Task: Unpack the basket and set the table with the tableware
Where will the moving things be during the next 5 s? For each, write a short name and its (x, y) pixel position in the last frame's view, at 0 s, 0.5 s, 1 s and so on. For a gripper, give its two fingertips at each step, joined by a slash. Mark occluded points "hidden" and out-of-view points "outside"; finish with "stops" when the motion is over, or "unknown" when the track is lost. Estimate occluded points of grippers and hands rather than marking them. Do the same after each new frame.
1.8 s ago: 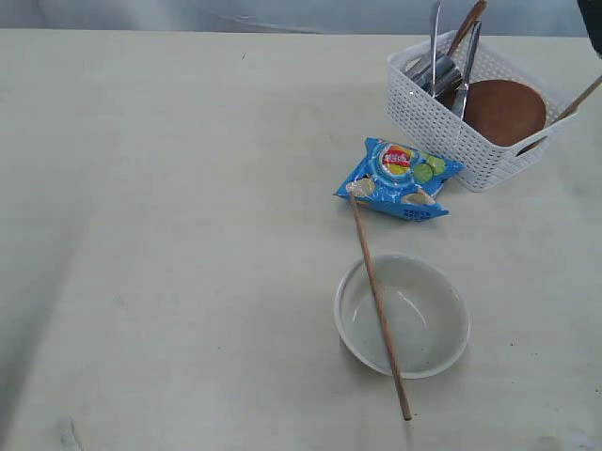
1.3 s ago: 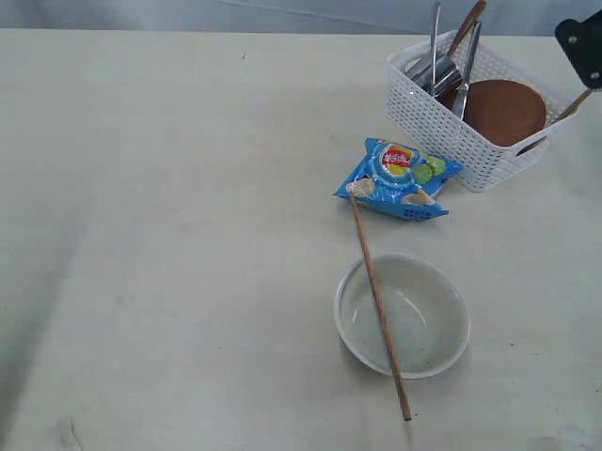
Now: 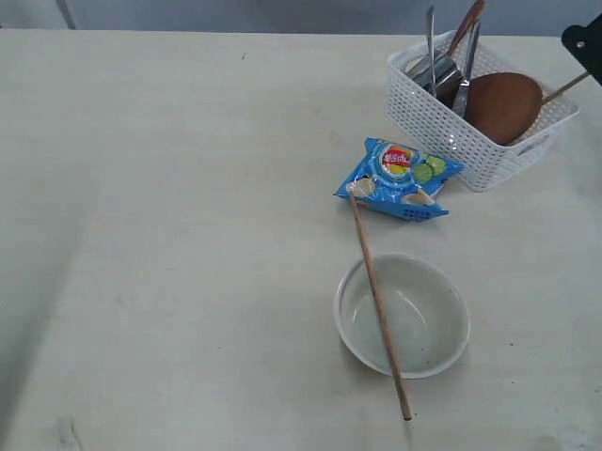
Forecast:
wooden chopstick: (559, 92) (578, 71) (594, 52) hidden (537, 119) (449, 230) (403, 269) (407, 273) (409, 287) (414, 303) (426, 307)
robot's right gripper: outside outside outside outside (538, 220)/(542, 221) (460, 349)/(465, 349) (398, 378)/(402, 378) (405, 364)/(410, 364) (405, 377)/(410, 377) (418, 405)/(423, 405) (432, 401)/(436, 401)

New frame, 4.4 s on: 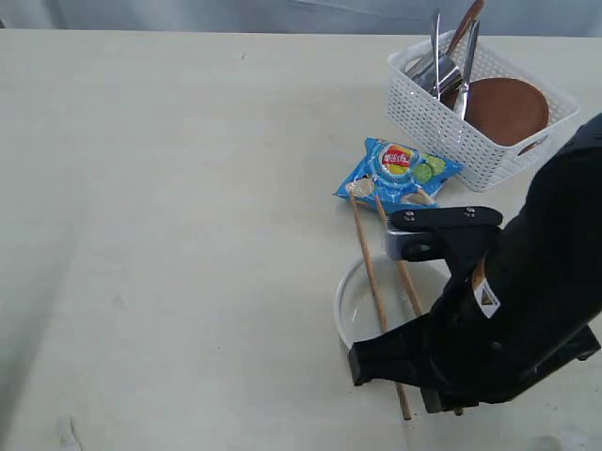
wooden chopstick: (417, 305) (420, 304) (430, 309) (416, 303) (414, 307) (416, 308) (418, 309) (418, 309) (411, 310) stops
robot's right gripper: (424, 403)/(429, 403) (427, 395)/(432, 394) (437, 402)/(442, 402) (415, 400)/(420, 399) (414, 400)/(419, 400) (414, 400)/(419, 400) (419, 404)/(424, 404) (419, 404)/(424, 404) (408, 405)/(435, 402) (410, 406)/(437, 404) (412, 411)/(442, 408)

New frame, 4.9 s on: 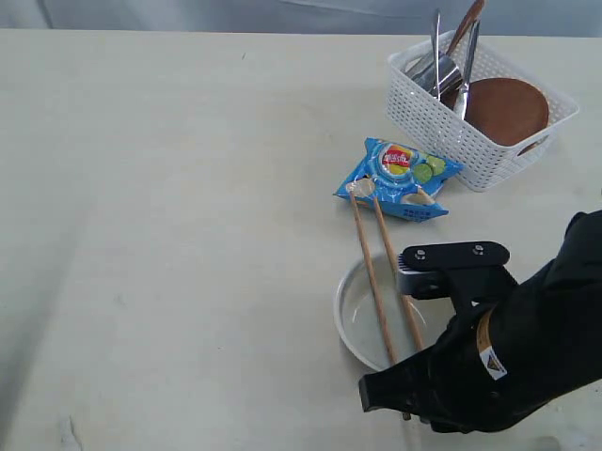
wooden chopstick: (409, 310) (404, 311) (404, 311) (404, 311) (404, 311) (404, 311) (404, 311) (402, 311) (401, 311) (393, 311) (393, 311)
robot's right gripper: (414, 411)/(441, 408) (403, 392)/(439, 387) (396, 372)/(434, 370) (362, 334)/(426, 331) (352, 328)/(410, 322) (349, 324)/(407, 317) (359, 323)/(417, 316) (358, 324)/(416, 318) (359, 333)/(415, 326) (371, 329)/(392, 327) (371, 329)/(392, 327)

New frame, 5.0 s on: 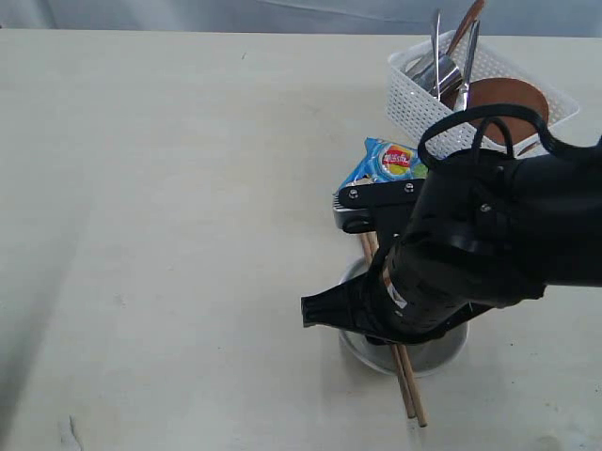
robot's right gripper: (371, 329)/(392, 327) (373, 328)/(390, 328) (378, 331)/(395, 330) (374, 330)/(403, 329) (357, 326)/(417, 324) (356, 295)/(420, 295) (579, 85)/(580, 84) (583, 63)/(583, 63) (470, 33)/(495, 48) (450, 41)/(473, 57) (472, 27)/(500, 38)

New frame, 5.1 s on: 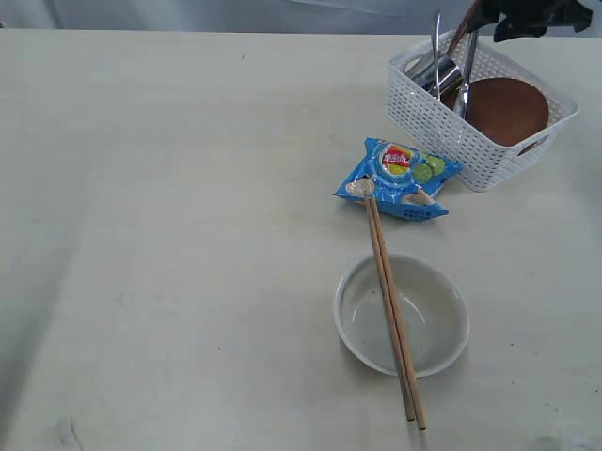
steel table knife: (464, 87) (464, 87) (464, 87) (464, 87) (468, 84) (475, 76) (492, 42) (439, 63) (279, 173) (187, 260) (187, 282)
robot's right gripper: (465, 31)/(494, 40) (464, 48)/(493, 58) (458, 72)/(482, 80) (456, 74)/(480, 82) (465, 81)/(468, 82) (474, 58)/(477, 59) (492, 8)/(496, 9) outside (247, 140)/(252, 140) (159, 217)/(165, 218) (163, 241)/(168, 242)

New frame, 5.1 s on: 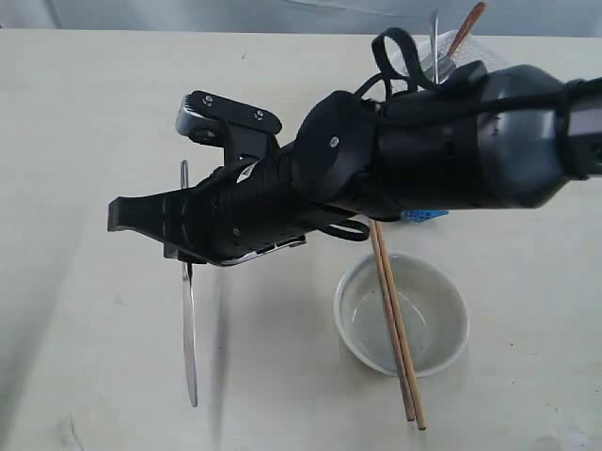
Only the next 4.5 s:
steel table knife: (188, 283) (178, 291) (176, 301) (188, 313) (190, 317) (191, 321) (199, 314) (209, 304) (213, 298) (204, 298)
robot's right gripper: (164, 245)/(170, 246) (166, 256)/(171, 257) (157, 266)/(162, 267) (174, 281)/(178, 282) (177, 284)/(181, 285) (179, 291)/(184, 292) (194, 274)/(199, 275) (203, 272)/(207, 274) (203, 271)/(207, 273) (200, 268)/(212, 271)

